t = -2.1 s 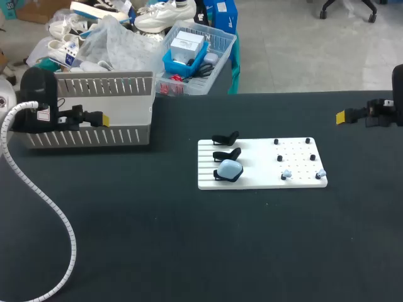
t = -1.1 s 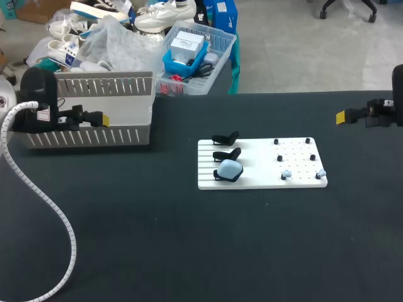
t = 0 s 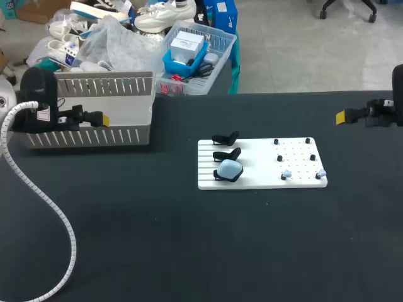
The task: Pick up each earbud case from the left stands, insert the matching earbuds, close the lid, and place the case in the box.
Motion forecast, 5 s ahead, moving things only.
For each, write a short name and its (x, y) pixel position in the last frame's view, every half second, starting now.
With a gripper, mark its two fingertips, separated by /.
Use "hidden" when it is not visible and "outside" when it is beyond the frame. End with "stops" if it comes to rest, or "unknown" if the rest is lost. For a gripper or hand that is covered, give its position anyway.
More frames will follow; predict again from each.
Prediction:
robot's left gripper: (79, 127)/(108, 123) (79, 127)/(108, 123) (87, 114)/(112, 123) (107, 121)/(121, 144) (126, 132)/(126, 163) (147, 138)/(146, 171) (169, 139)/(170, 171) (184, 143)/(188, 173) (197, 148)/(201, 179) (206, 159)/(209, 189) (214, 157)/(218, 185)

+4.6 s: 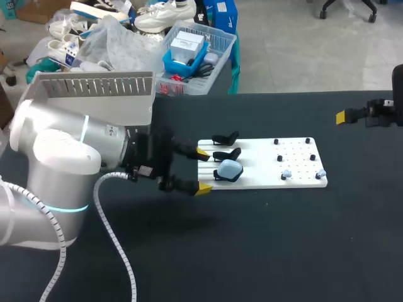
light blue earbud case: (230, 169) (230, 169) (230, 169) (230, 169) (230, 169) (230, 169) (230, 169) (230, 168) (229, 165) (227, 163) (224, 160)
robot's left gripper: (208, 159)/(210, 188) (215, 158)/(219, 184) (220, 159)/(225, 180) (222, 163)/(226, 179) (222, 163)/(226, 176) (222, 166)/(225, 178) (224, 166)/(227, 177) (225, 167)/(227, 175) (224, 166)/(226, 173) (222, 164)/(224, 171) (219, 161)/(221, 168)
robot's right gripper: (339, 120)/(366, 123) (339, 120)/(366, 123) (339, 120)/(366, 123) (339, 120)/(366, 123) (339, 120)/(366, 123) (339, 120)/(366, 123) (339, 120)/(366, 123) (339, 120)/(366, 123) (339, 120)/(366, 123) (338, 119)/(365, 120) (320, 119)/(345, 117)

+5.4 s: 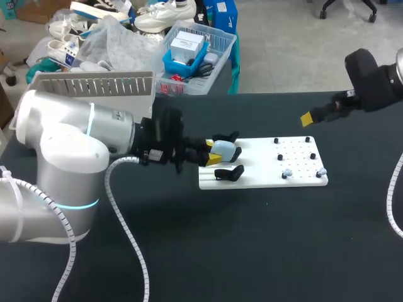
light blue earbud case: (223, 151) (229, 139) (231, 138) (239, 130) (246, 131) (250, 135) (252, 139) (255, 138) (258, 136) (261, 134) (265, 131)
robot's left gripper: (218, 152)/(220, 159) (224, 140)/(227, 147) (226, 140)/(229, 147) (236, 132)/(239, 139) (241, 133)/(245, 140) (246, 137)/(249, 144) (247, 139)/(250, 147) (248, 146)/(250, 155) (251, 142)/(253, 151) (255, 131)/(256, 141) (261, 135)/(263, 144)
robot's right gripper: (305, 122)/(326, 118) (294, 130)/(311, 123) (285, 135)/(300, 122) (271, 137)/(284, 124) (266, 137)/(279, 124) (265, 137)/(279, 124) (267, 138)/(281, 124) (269, 138)/(284, 125) (277, 139)/(294, 126) (296, 146)/(314, 134) (307, 145)/(326, 137)

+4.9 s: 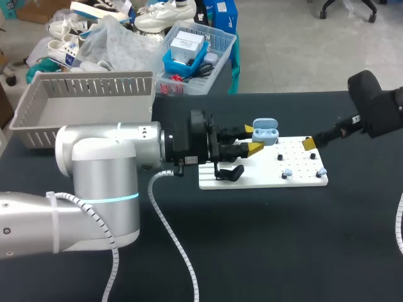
light blue earbud case: (265, 132) (263, 125) (256, 125) stops
robot's left gripper: (261, 135)/(263, 144) (259, 127)/(261, 136) (253, 127)/(255, 136) stops
robot's right gripper: (306, 146)/(325, 137) (305, 145)/(327, 137) (301, 146)/(322, 138) (309, 148)/(330, 141) (319, 159)/(342, 147) (329, 173)/(352, 155) (324, 176)/(347, 157) (316, 182)/(340, 162) (317, 181)/(334, 168) (317, 183)/(333, 171) (319, 183)/(334, 173)

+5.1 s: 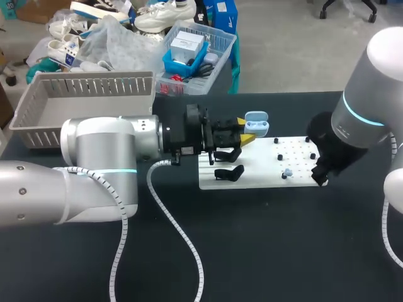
robot's right gripper: (320, 183)/(334, 173) (318, 180)/(331, 171) (319, 180)/(331, 172) (319, 179)/(329, 172) (320, 178)/(328, 173) (321, 176)/(325, 173) (321, 176)/(325, 173) (321, 173)/(325, 170) (320, 169)/(324, 166) (320, 169)/(325, 166) (326, 168)/(331, 167)

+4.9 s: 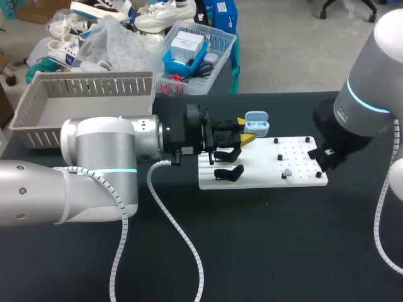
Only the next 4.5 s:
light blue earbud: hidden (329, 171) (317, 158) (293, 140) (277, 129) (270, 121) (266, 119) stops
robot's right gripper: (324, 168)/(329, 166) (326, 176)/(333, 175) (314, 164)/(321, 165) (288, 147)/(295, 148) (274, 133)/(281, 134) (268, 123)/(275, 125) (263, 122)/(270, 124) stops

